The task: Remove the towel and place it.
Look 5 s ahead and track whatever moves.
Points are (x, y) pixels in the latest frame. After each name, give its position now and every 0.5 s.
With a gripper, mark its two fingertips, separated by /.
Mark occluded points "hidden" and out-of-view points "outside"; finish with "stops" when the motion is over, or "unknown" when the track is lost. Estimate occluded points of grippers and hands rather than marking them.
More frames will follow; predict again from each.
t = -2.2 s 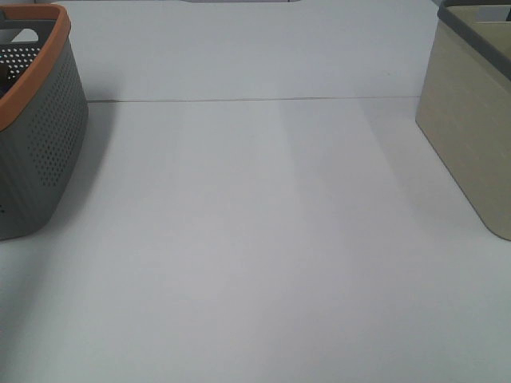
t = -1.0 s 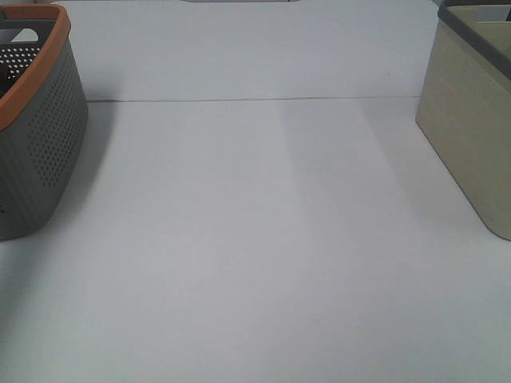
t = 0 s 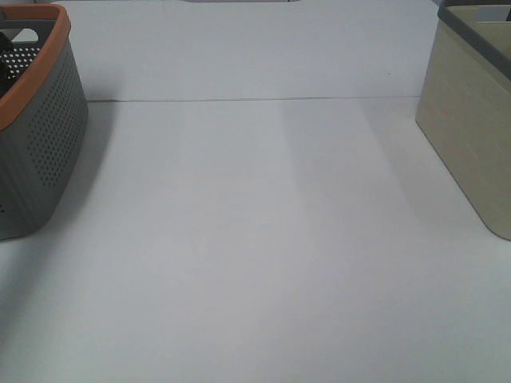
dark grey towel: hidden hidden hidden hidden (8, 44) (24, 29) (75, 22) (182, 44) (241, 71) (215, 84) (215, 82)
right gripper: outside outside outside outside outside outside outside outside outside (448, 100)/(474, 80) (333, 105)/(370, 81)

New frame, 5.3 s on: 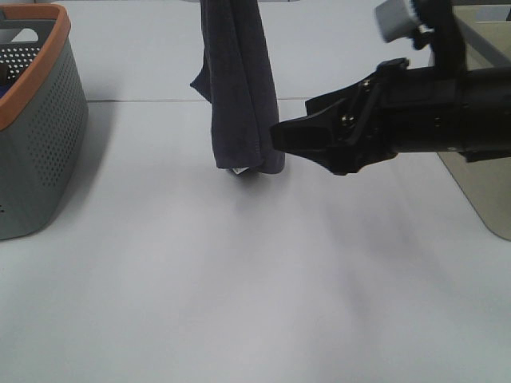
dark grey towel: (239, 85) (219, 86) (228, 86) (224, 86) (224, 86) (224, 86) (224, 86) (223, 86) (221, 81) (238, 78) (255, 78)
right gripper: (272, 136)/(307, 109) (235, 145)/(268, 124) (206, 151)/(235, 132) (212, 149)/(234, 133) (199, 149)/(219, 135) (195, 147)/(210, 136) (198, 144)/(207, 137) (200, 144)/(205, 139) (235, 134)/(237, 129) (335, 89)/(334, 84) outside

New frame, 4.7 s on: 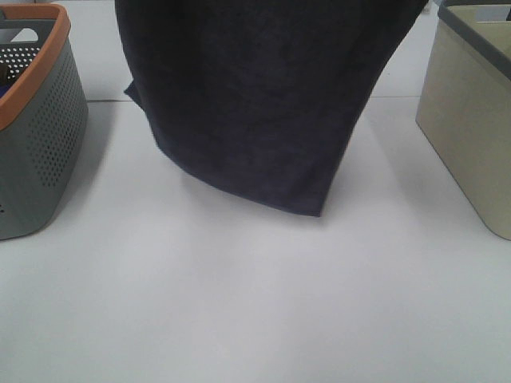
dark grey towel: (259, 86) (253, 74) (256, 84) (265, 104) (271, 131) (268, 163) (260, 185) (256, 194) (252, 203) stops
left gripper: outside outside outside outside (193, 130)/(192, 125) (182, 196)/(181, 191) (168, 204)/(171, 199) (157, 147)/(167, 141) (145, 89)/(163, 83) outside outside
right gripper: outside outside outside outside (361, 163)/(357, 157) (372, 240)/(369, 232) (370, 241)/(369, 231) (368, 177)/(374, 159) (366, 113)/(380, 88) outside outside

